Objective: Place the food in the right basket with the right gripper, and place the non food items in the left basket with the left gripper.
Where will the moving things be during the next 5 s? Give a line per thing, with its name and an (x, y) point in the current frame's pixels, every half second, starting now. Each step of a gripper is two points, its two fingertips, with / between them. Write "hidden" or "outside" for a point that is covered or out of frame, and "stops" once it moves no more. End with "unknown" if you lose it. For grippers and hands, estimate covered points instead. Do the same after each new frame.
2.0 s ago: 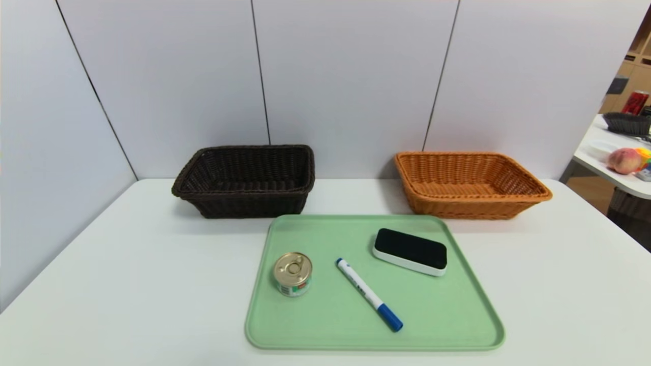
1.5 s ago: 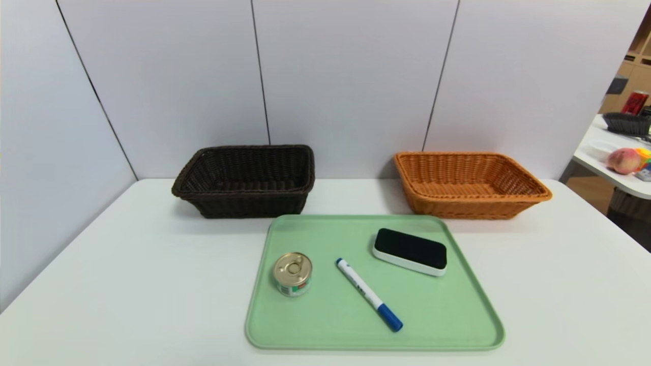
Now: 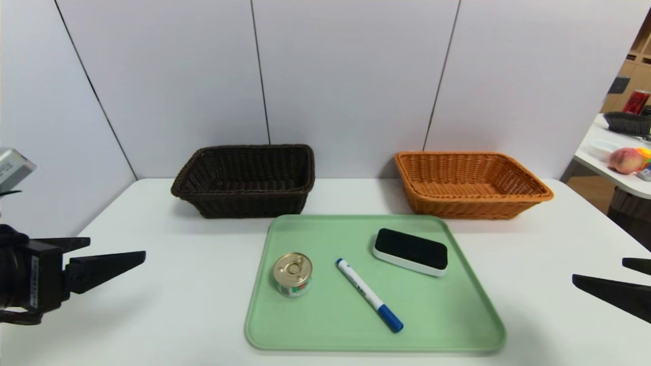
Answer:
left gripper: (145, 255)/(91, 241) (204, 255)/(156, 239) (268, 253)/(226, 235) (337, 260)/(303, 238) (381, 274)/(351, 250) (383, 275)/(347, 259) (385, 276)/(343, 267) (385, 279)/(340, 275) (382, 285)/(337, 283) (379, 286)/(338, 285) (377, 288)/(339, 287)
right gripper: (573, 278)/(623, 261) (556, 286)/(604, 270) (540, 294)/(587, 279) (529, 297)/(575, 284) (526, 297)/(573, 284) stops

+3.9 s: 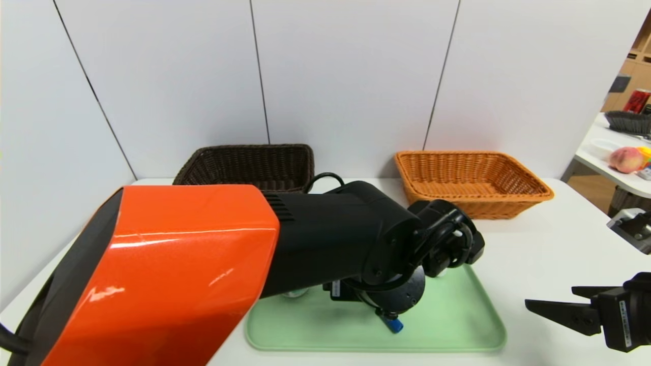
white marker with blue cap: (369, 295) (369, 295) (369, 295) (363, 298) (356, 296) (333, 243) (295, 188) (279, 162) (257, 149) (234, 144) (232, 147)
left gripper: (382, 285)/(337, 283) (380, 286)/(338, 285) (377, 288)/(339, 286) (368, 289)/(345, 289) (360, 283)/(350, 283) (337, 230)/(327, 230) (301, 178)/(291, 178) (285, 156)/(275, 154) (263, 147)/(254, 143) (240, 146)/(233, 140) (238, 151)/(233, 142)

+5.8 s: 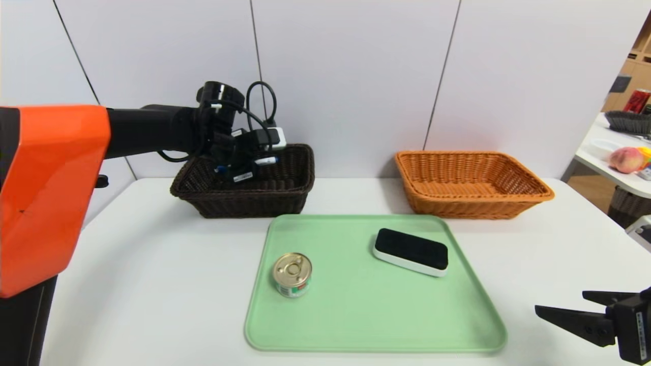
white marker with blue cap: (246, 165) (249, 173) (249, 180) (248, 184) (247, 184) (247, 184) (247, 184) (247, 184) (247, 184) hidden hidden
left gripper: (249, 170)/(246, 161) (252, 178)/(249, 169) (256, 184)/(249, 165) (267, 178)/(253, 154) (303, 165)/(283, 143) (343, 178)/(321, 155) (373, 213)/(352, 185) (394, 243)/(377, 210) (412, 262)/(398, 225) (421, 271)/(408, 233) (424, 273)/(412, 235)
right gripper: (535, 308)/(583, 294) (537, 310)/(584, 296) (537, 312)/(585, 298) (538, 314)/(585, 299) (540, 313)/(587, 298) (543, 312)/(591, 296) (545, 311)/(592, 295) (545, 312)/(593, 296) (546, 317)/(593, 301) (547, 324)/(595, 307) (548, 329)/(596, 311)

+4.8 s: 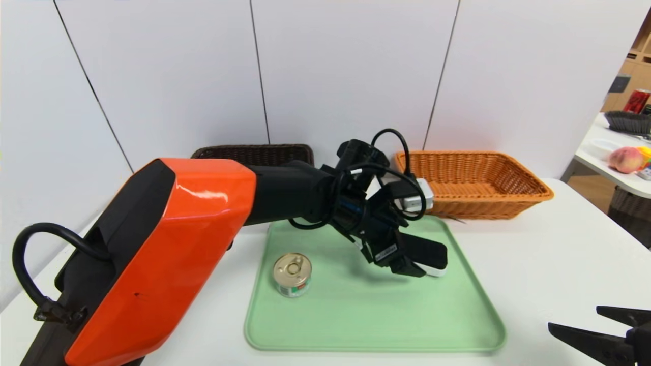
left gripper: (425, 273)/(413, 236) (422, 272)/(411, 235) (418, 272)/(409, 235) (419, 272)/(410, 235) (421, 272)/(412, 236) (422, 272)/(413, 236) (422, 270)/(412, 235) (421, 268)/(411, 235) (419, 260)/(407, 232) (417, 252)/(404, 228) (417, 249)/(404, 227)

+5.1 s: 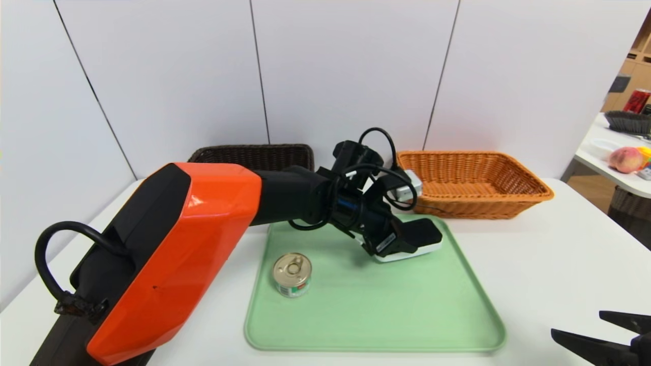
black and white board eraser: (407, 240) (398, 221) (372, 176) (321, 141) (276, 134) (251, 152) (253, 171) (255, 176) (253, 176) (259, 184) (260, 184)
left gripper: (417, 249)/(404, 227) (408, 229)/(395, 206) (381, 183)/(368, 162) (330, 145)/(318, 126) (285, 139)/(273, 121) (259, 157)/(250, 138) (260, 177)/(251, 158) (261, 182)/(253, 162) (260, 183)/(251, 161) (262, 185)/(250, 154) (265, 169)/(248, 144)

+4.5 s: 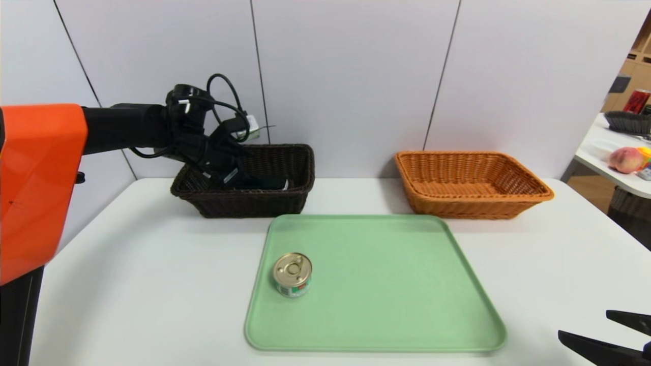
left gripper: (262, 185)/(250, 154) (265, 168)/(248, 143) (268, 151)/(245, 133) (259, 152)/(228, 136) (229, 193)/(193, 173) (194, 266)/(160, 235) (184, 285)/(155, 235) (186, 284)/(159, 233) (188, 276)/(159, 228) stops
right gripper: (558, 333)/(606, 313) (560, 331)/(608, 311) (562, 329)/(610, 308) (564, 328)/(611, 306) (562, 331)/(603, 304) (555, 338)/(587, 303) (508, 315)/(535, 276) (422, 282)/(447, 243) (354, 281)/(378, 237) (322, 297)/(347, 248) (304, 298)/(330, 250)

